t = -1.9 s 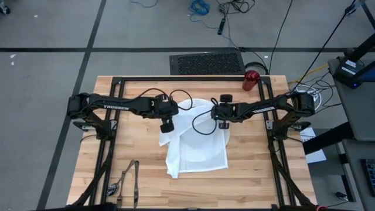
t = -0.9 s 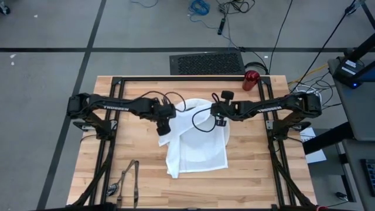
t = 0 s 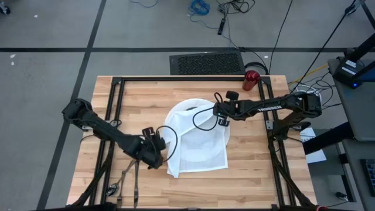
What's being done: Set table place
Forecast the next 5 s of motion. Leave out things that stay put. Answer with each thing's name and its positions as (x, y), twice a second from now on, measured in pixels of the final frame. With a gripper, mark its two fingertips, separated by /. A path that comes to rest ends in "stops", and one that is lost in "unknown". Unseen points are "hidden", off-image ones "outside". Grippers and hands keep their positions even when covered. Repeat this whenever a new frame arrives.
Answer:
white cloth napkin: (195, 141) (195, 141) (195, 141) (195, 140) (195, 140) (195, 141) (192, 151) (190, 144) (190, 135) (190, 127) (189, 129)
robot's left gripper: (160, 141)/(161, 148) (163, 136)/(164, 143) (165, 140)/(166, 146) (165, 139)/(165, 141) (160, 130)/(160, 130) (156, 120)/(156, 120) (141, 139)/(141, 139) (140, 109)/(140, 109) (159, 102)/(159, 102) (159, 91)/(159, 91) (165, 96)/(165, 96)
robot's right gripper: (223, 106)/(223, 106) (222, 106)/(222, 106) (222, 106)/(222, 106) (222, 106)/(222, 106) (223, 104)/(223, 104) (225, 104)/(225, 104) (244, 142)/(244, 142) (241, 109)/(241, 109) (231, 98)/(231, 98) (233, 91)/(233, 91) (220, 100)/(220, 100)

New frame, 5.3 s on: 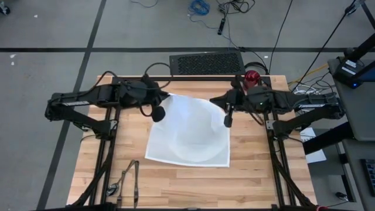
robot's left gripper: (170, 93)/(170, 93) (169, 92)/(169, 92) (169, 92)/(169, 92) (169, 92)/(169, 92) (168, 93)/(168, 93) (168, 93)/(168, 93) (167, 93)/(167, 93) (164, 97)/(164, 97) (162, 94)/(162, 94) stops
robot's right gripper: (210, 101)/(210, 101) (210, 111)/(210, 110) (206, 139)/(206, 138) (200, 151)/(199, 145) (199, 144)/(199, 140) (198, 140)/(198, 140) (197, 141)/(197, 141) (206, 108)/(206, 108) (206, 119)/(206, 119) (192, 134)/(193, 129) (192, 129)/(192, 123)

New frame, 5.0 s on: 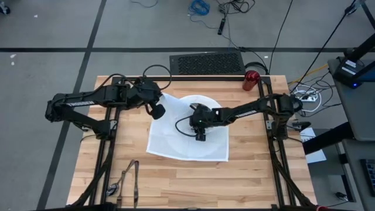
white cloth napkin: (186, 129) (186, 129) (185, 129) (185, 130) (185, 130) (186, 128) (188, 125) (189, 122) (189, 121) (189, 119) (189, 118)
robot's left gripper: (163, 93)/(163, 93) (163, 93)/(163, 93) (163, 93)/(163, 93) (163, 93)/(163, 93) (162, 94)/(162, 94) (162, 94)/(162, 94) (162, 93)/(162, 93) (161, 85)/(161, 85) (167, 80)/(167, 80) (168, 76)/(168, 76) (168, 79)/(168, 79)
robot's right gripper: (192, 129)/(192, 123) (192, 124)/(193, 118) (191, 127)/(192, 122) (190, 127)/(190, 122) (191, 126)/(191, 124) (195, 117)/(195, 117) (210, 95)/(210, 95) (233, 79)/(233, 79) (219, 94)/(219, 94) (200, 97)/(200, 97) (209, 70)/(209, 70)

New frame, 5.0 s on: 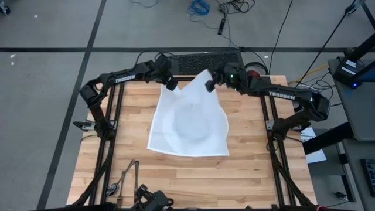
robot's left gripper: (168, 79)/(168, 79) (165, 78)/(165, 78) (164, 76)/(166, 78) (156, 77)/(160, 80) (168, 86)/(171, 90) (191, 124)/(192, 129) (211, 139)/(212, 144) (224, 142)/(225, 147) (223, 143)/(224, 148) (223, 146)/(223, 147) (225, 148)/(225, 148)
robot's right gripper: (209, 70)/(209, 70) (220, 73)/(220, 73) (219, 76)/(219, 76) (212, 76)/(212, 76) (195, 79)/(195, 79) (202, 84)/(202, 84) (211, 94)/(211, 94) (214, 95)/(214, 95) stops

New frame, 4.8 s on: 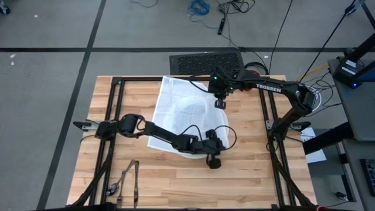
robot's left gripper: (226, 148)/(226, 148) (218, 156)/(218, 156) (220, 157)/(220, 157) (223, 156)/(223, 156) (213, 156)/(213, 156) (211, 155)/(211, 155) (204, 158)/(204, 158) (204, 158)/(204, 158) (204, 157)/(204, 157) (205, 150)/(205, 150) (210, 148)/(210, 148)
robot's right gripper: (215, 96)/(215, 96) (218, 92)/(218, 92) (227, 85)/(227, 85) (224, 79)/(224, 79) (214, 70)/(214, 70) (214, 64)/(214, 64) (214, 89)/(216, 87) (212, 98)/(214, 96) (213, 98)/(213, 97) (215, 85)/(215, 85) (224, 70)/(224, 70)

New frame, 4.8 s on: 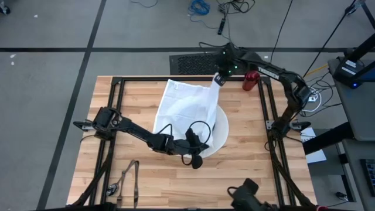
white cloth napkin: (186, 117) (186, 117) (183, 117) (179, 118) stops
robot's left gripper: (209, 147)/(209, 147) (208, 147)/(208, 147) (192, 140)/(192, 140) (177, 140)/(177, 140) (167, 138)/(167, 138) (165, 142)/(165, 142) (165, 142)/(165, 142) (163, 142)/(164, 145) (161, 139)/(165, 145) (169, 142)/(172, 148) (171, 143)/(175, 149)
robot's right gripper: (220, 75)/(220, 75) (219, 74)/(219, 74) (202, 71)/(202, 71) (189, 75)/(189, 75) (176, 74)/(176, 74) (176, 77)/(176, 77) (178, 79)/(178, 79) (179, 80)/(180, 77) (192, 83)/(194, 79) (199, 90)/(201, 87) (207, 84)/(209, 81)

